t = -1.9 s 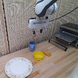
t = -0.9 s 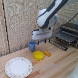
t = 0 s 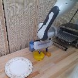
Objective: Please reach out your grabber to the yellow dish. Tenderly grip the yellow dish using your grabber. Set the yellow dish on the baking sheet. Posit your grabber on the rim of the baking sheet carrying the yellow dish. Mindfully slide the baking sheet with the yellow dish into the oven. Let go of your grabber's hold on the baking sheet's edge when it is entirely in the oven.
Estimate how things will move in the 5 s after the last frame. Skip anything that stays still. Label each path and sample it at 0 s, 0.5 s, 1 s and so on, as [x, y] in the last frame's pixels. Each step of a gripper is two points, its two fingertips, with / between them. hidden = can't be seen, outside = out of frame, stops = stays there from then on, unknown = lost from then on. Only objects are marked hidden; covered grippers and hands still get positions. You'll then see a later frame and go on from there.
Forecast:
yellow dish: [39, 56] [39, 56] [39, 56] [39, 57] [38, 50] [37, 43] [38, 35] [44, 29] [49, 28] [55, 26] [59, 26]
gripper: [47, 51]/[41, 52] [48, 55]/[41, 56] [47, 56]/[42, 57] [45, 57]/[44, 57] [44, 51]/[44, 51] [43, 43]/[43, 43] [43, 36]/[43, 36] [50, 30]/[50, 30] [56, 28]/[56, 28] [61, 27]/[61, 27] [64, 28]/[63, 28]

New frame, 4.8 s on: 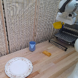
yellow dish: [58, 25] [61, 27] [64, 28] [64, 31] [64, 34] [64, 34] stops
gripper: [63, 27]/[63, 27] [66, 28]/[65, 28] [69, 30]/[69, 30] [69, 33]/[69, 33] [69, 35]/[69, 35] [70, 35]/[68, 35] [72, 29]/[67, 28] [69, 27]/[62, 26] [68, 26]/[62, 25] [69, 24]/[62, 23] [71, 22]/[64, 22]

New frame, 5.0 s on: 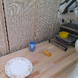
gripper: [71, 22]/[64, 22] [69, 22]/[62, 21] [70, 21]/[62, 22] [71, 20]/[64, 22] [71, 19]/[63, 22] [69, 19]/[62, 22] [69, 18]/[63, 23] [67, 19]/[61, 24] [60, 22]/[56, 27] [56, 29]/[53, 34] [59, 33]/[56, 38]

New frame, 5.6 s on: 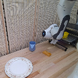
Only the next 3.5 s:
yellow dish: [64, 35] [64, 35] [64, 35] [65, 34] [66, 33] [66, 33] [67, 33] [69, 32]
ridged metal baking sheet: [66, 37] [66, 37] [66, 37] [67, 36] [69, 35] [69, 35] [70, 35] [71, 34]
gripper: [63, 35]/[60, 40] [66, 37]/[63, 42] [65, 39]/[64, 42] [65, 38]/[64, 39] [66, 36]/[65, 37] [66, 36]/[65, 38] [68, 37]/[67, 38] [70, 36]/[69, 38]

